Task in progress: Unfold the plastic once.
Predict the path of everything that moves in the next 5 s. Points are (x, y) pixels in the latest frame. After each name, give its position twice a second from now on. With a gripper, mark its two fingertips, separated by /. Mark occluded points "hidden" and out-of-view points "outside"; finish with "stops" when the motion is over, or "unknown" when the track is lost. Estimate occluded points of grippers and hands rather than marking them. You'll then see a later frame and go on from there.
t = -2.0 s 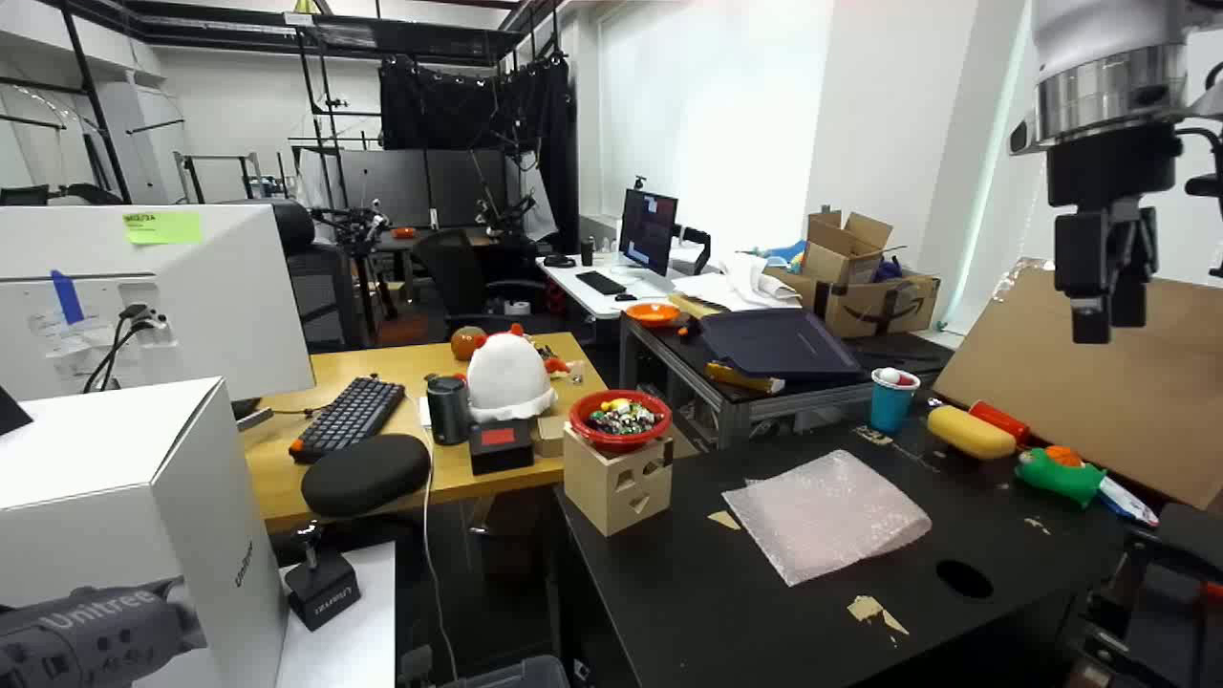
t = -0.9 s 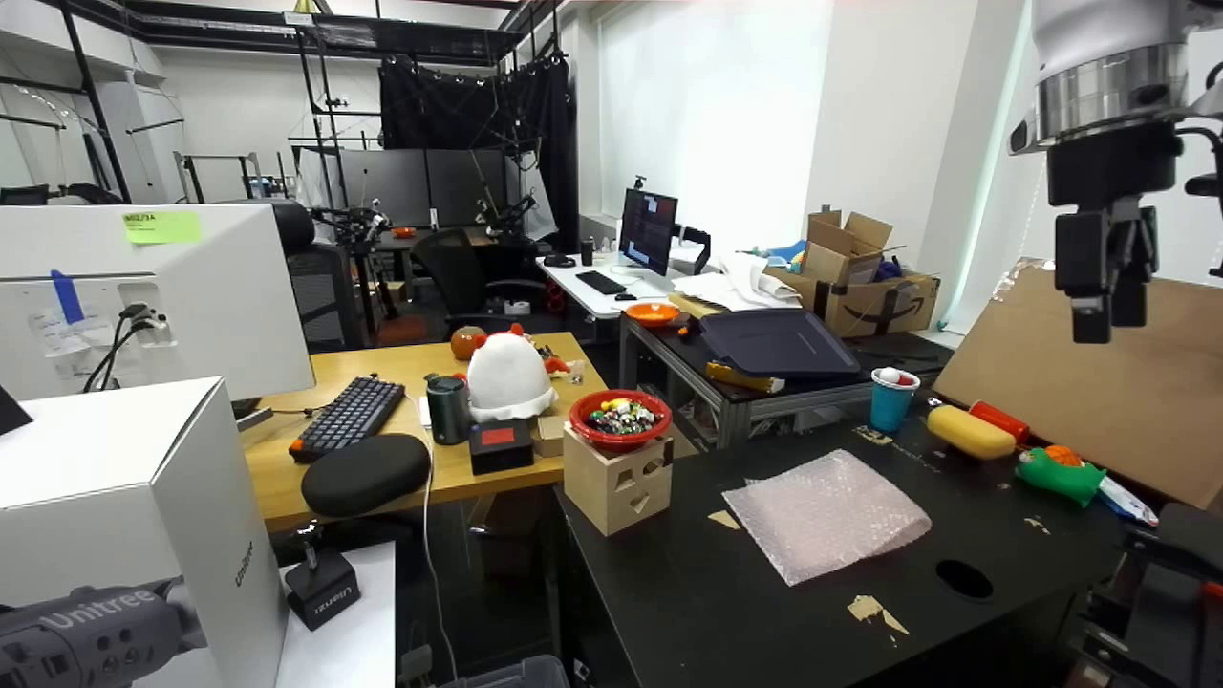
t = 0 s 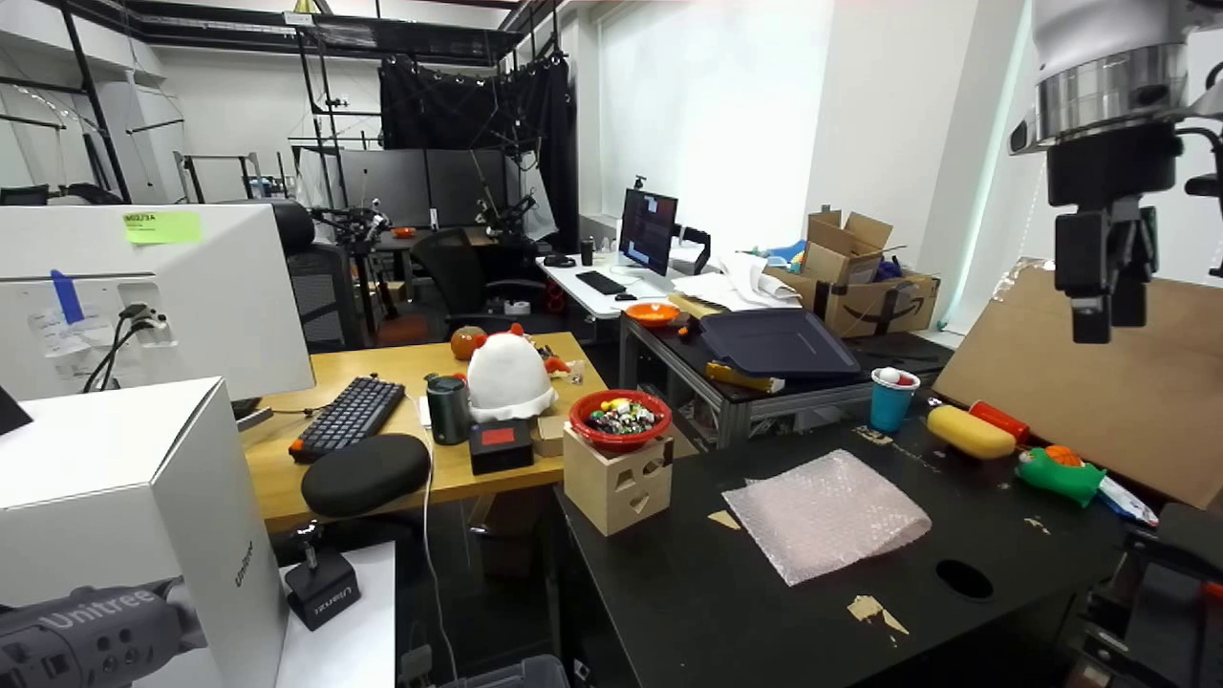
gripper: (1121, 328)/(1089, 343) (1121, 328)/(1089, 343) (1111, 334)/(1080, 349) (999, 361)/(953, 378) (845, 393)/(777, 406) (768, 428)/(704, 435) (778, 455)/(718, 465) (803, 473)/(751, 489) (811, 484)/(767, 502) (790, 497)/(745, 514) (789, 526)/(740, 539)

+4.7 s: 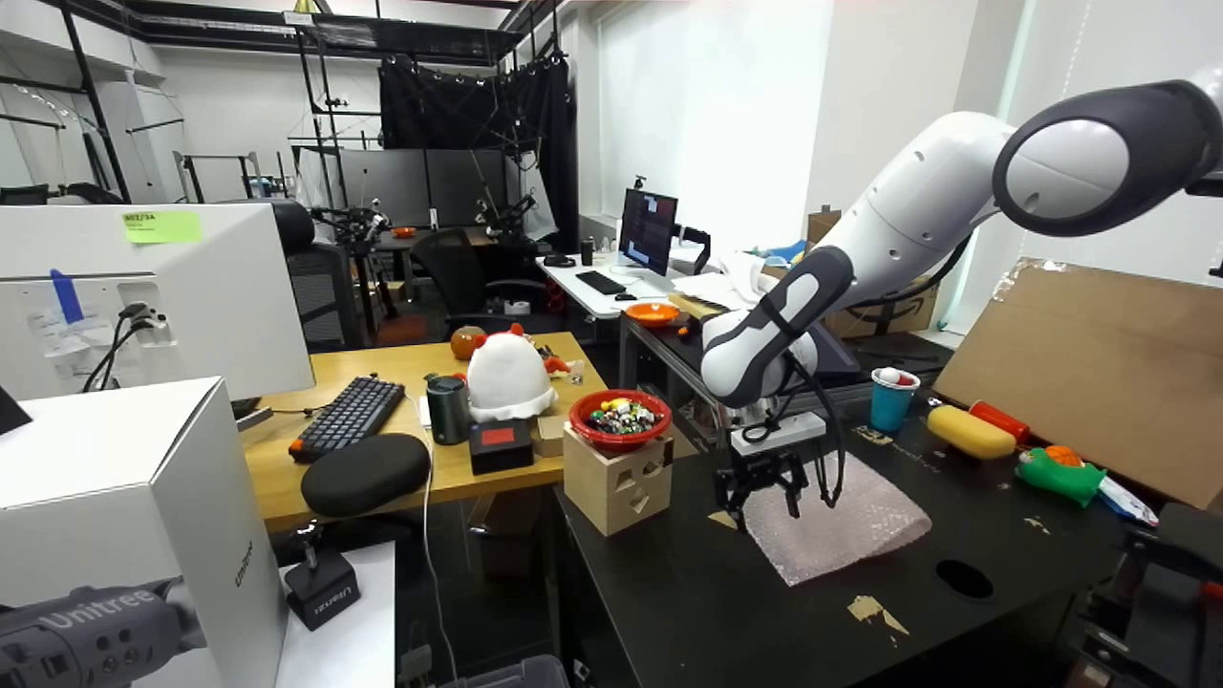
gripper: (791, 516)/(744, 531) (782, 531)/(744, 539) (763, 533)/(754, 535) (743, 500)/(742, 500) (745, 463)/(732, 465) (776, 492)/(735, 499) (782, 503)/(733, 512) (769, 506)/(746, 510) (751, 507)/(750, 507) (759, 507)/(730, 512) (772, 518)/(735, 525)

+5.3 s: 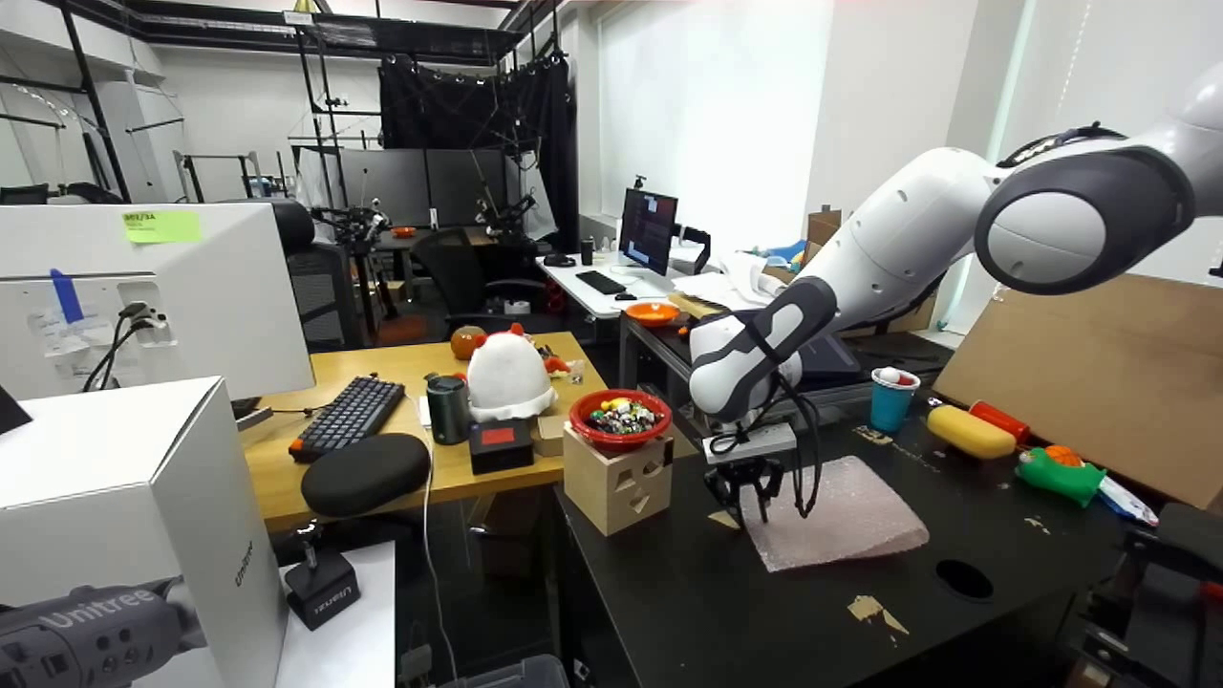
pink bubble wrap sheet: (826, 514) (811, 508) (797, 503) (774, 511) (809, 534) (878, 557) (871, 545) (758, 507) (752, 503) (759, 503) (770, 503)
gripper: (763, 519)/(741, 523) (753, 516)/(752, 516) (719, 475)/(719, 475) (724, 429)/(723, 429) (795, 436)/(794, 435) (855, 466)/(855, 465) (824, 436)/(824, 436) (744, 399)/(743, 398) (733, 389)/(732, 389) (785, 410)/(785, 410) (833, 432)/(833, 431)

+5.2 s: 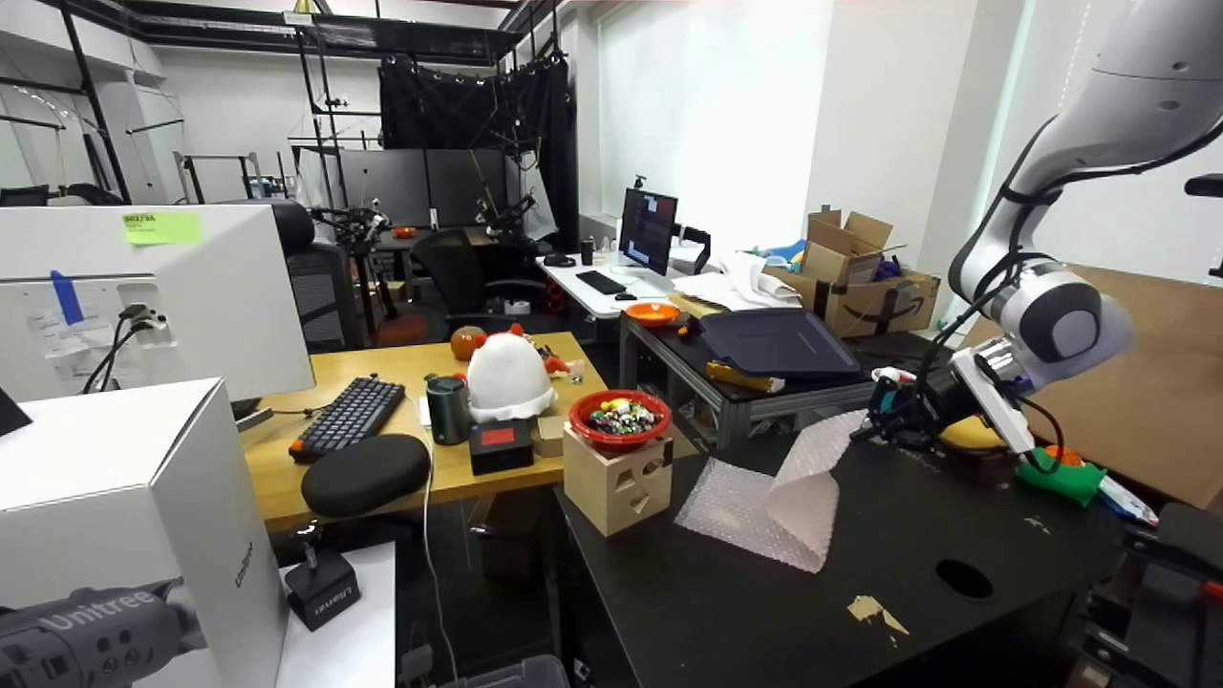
pink bubble wrap sheet: (774, 503) (793, 499) (793, 493) (822, 514) (850, 534) (862, 543) stops
gripper: (855, 445)/(855, 444) (920, 470)/(920, 470) (963, 483)/(942, 472) (1041, 500)/(973, 481) (1045, 406)/(970, 406) (969, 365)/(903, 365) (872, 399)/(821, 382) (840, 457)/(792, 437) (847, 481)/(791, 467) (839, 482)/(782, 473) (848, 490)/(792, 482)

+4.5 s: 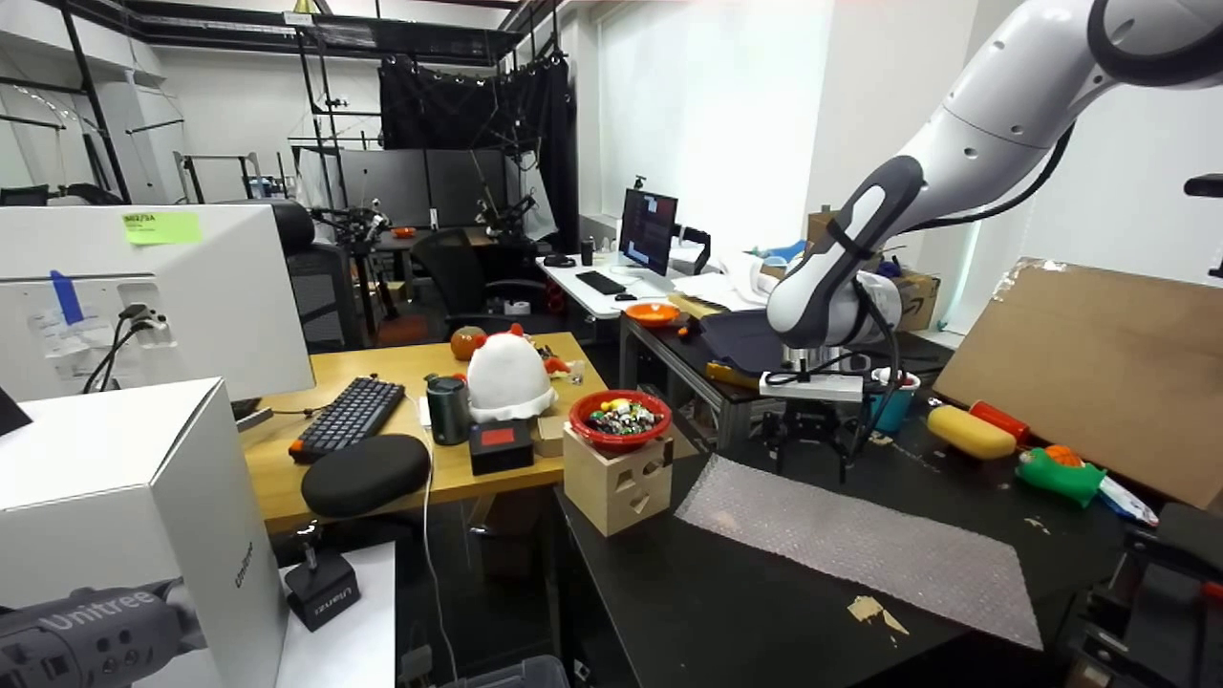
gripper: (839, 482)/(782, 473) (847, 489)/(790, 481) (851, 506)/(798, 496) (852, 517)/(800, 506) (849, 514)/(797, 505) (845, 504)/(797, 504) (855, 503)/(807, 503) (887, 513)/(832, 505) (878, 528)/(824, 510) (885, 549)/(832, 530) (883, 535)/(828, 528)

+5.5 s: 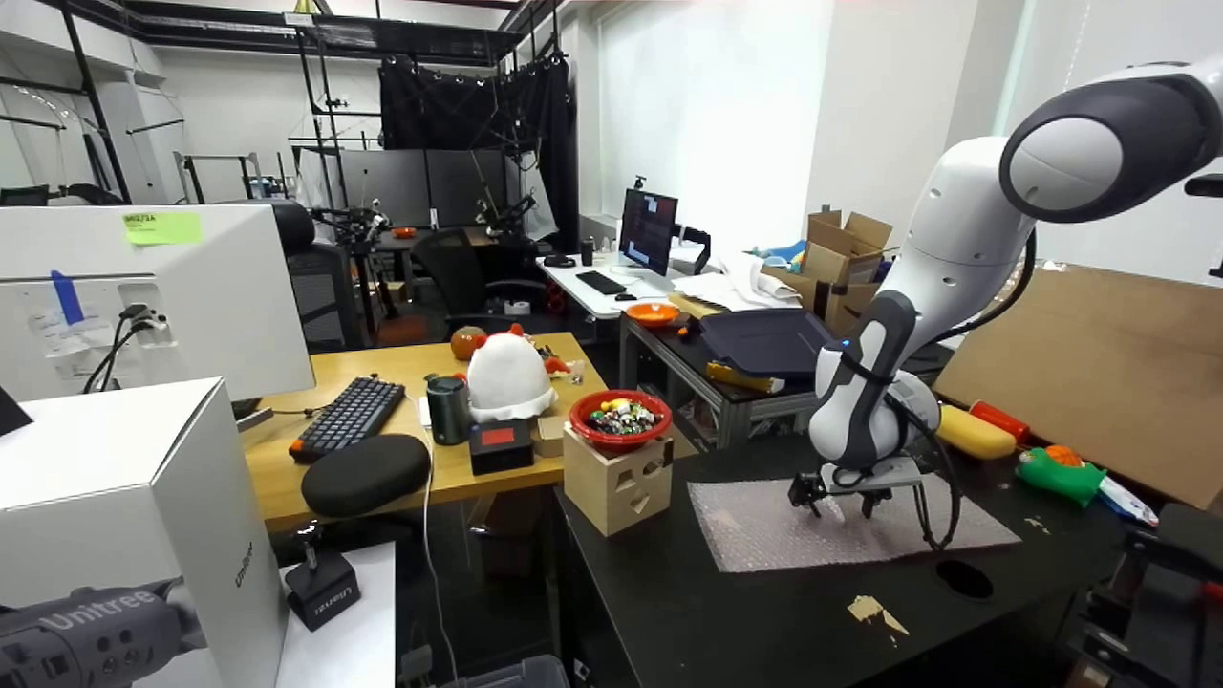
gripper: (864, 515)/(815, 519) (856, 499)/(812, 509) (890, 492)/(842, 502) (915, 468)/(863, 478) (928, 441)/(877, 455) (929, 412)/(879, 428) (931, 397)/(881, 410) (960, 384)/(906, 393) (973, 362)/(921, 368) (1050, 349)/(1010, 359) (1122, 351)/(1088, 356)

